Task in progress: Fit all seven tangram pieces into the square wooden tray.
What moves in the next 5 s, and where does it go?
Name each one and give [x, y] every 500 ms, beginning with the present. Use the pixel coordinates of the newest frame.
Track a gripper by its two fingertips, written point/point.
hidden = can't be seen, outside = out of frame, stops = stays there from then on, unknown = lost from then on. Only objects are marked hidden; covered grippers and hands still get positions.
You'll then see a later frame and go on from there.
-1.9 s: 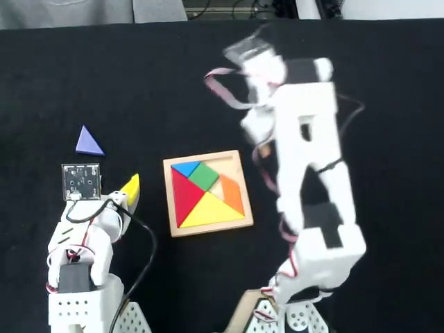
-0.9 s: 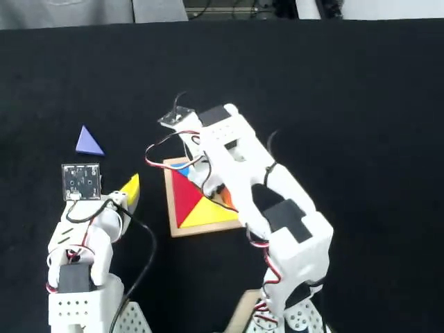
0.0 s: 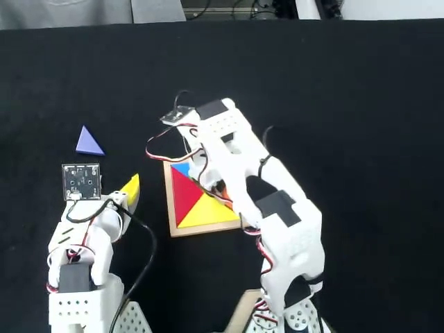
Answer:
left gripper: [99, 176]/[138, 174] [99, 176]/[138, 174] [99, 176]/[138, 174] [99, 176]/[138, 174] [99, 177]/[138, 175] [98, 176]/[137, 174] [91, 174]/[132, 172] [84, 172]/[126, 169] [69, 159]/[110, 147] [66, 152]/[104, 129] [74, 150]/[107, 127]
right gripper: [214, 192]/[225, 184] [212, 191]/[227, 181] [211, 187]/[228, 175] [215, 181]/[230, 171] [220, 176]/[233, 166] [227, 171]/[239, 163] [245, 170]/[255, 164] [262, 169]/[272, 165] [267, 174]/[276, 172] [265, 178]/[273, 176] [265, 178]/[273, 176]

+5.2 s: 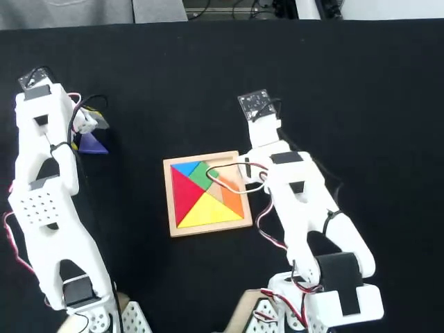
purple triangle: [90, 143] [91, 143] [91, 143] [98, 142] [115, 141] [131, 140] [156, 145] [193, 160] [230, 176] [224, 168] [224, 168]
left gripper: [77, 149]/[108, 128] [78, 148]/[104, 138] [79, 148]/[101, 138] [87, 146]/[106, 137] [107, 141]/[124, 139] [126, 136]/[142, 141] [152, 139]/[165, 149] [187, 152]/[195, 166] [223, 165]/[225, 183] [210, 157]/[212, 172] [181, 105]/[198, 116]
right gripper: [265, 178]/[273, 176] [265, 178]/[273, 176] [265, 178]/[273, 176] [270, 177]/[278, 175] [282, 174]/[290, 173] [294, 172]/[302, 171] [307, 171]/[315, 171] [321, 173]/[329, 175] [336, 176]/[343, 178] stops

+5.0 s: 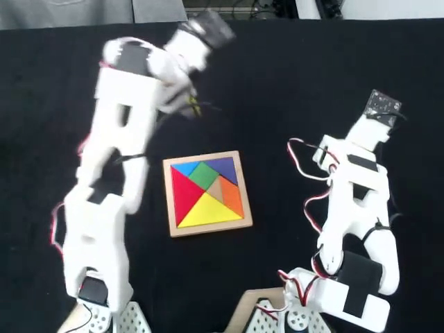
left gripper: [181, 105]/[198, 116] [76, 108]/[99, 108] [35, 125]/[64, 120] [54, 170]/[81, 162] [71, 204]/[97, 194] [74, 211]/[101, 201] [53, 164]/[83, 152] [43, 119]/[72, 110] [54, 115]/[86, 109] [46, 118]/[79, 112] [79, 147]/[105, 141]
right gripper: [335, 175]/[343, 178] [314, 172]/[321, 173] [300, 178]/[307, 178] [286, 194]/[292, 192] [263, 207]/[268, 204] [249, 211]/[254, 209] [275, 177]/[280, 176] [298, 128]/[304, 127] [307, 122]/[313, 121] [315, 145]/[322, 144] [292, 155]/[297, 154]

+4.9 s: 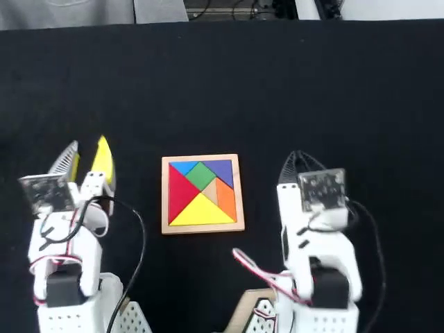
left gripper: [76, 141]/[103, 135] [88, 169]/[113, 165] [102, 215]/[126, 212] [101, 221]/[119, 216] [106, 223]/[119, 221] stops
right gripper: [293, 151]/[299, 151] [286, 169]/[291, 169] [284, 221]/[289, 219] [284, 229]/[289, 228] [280, 231]/[285, 231] stops

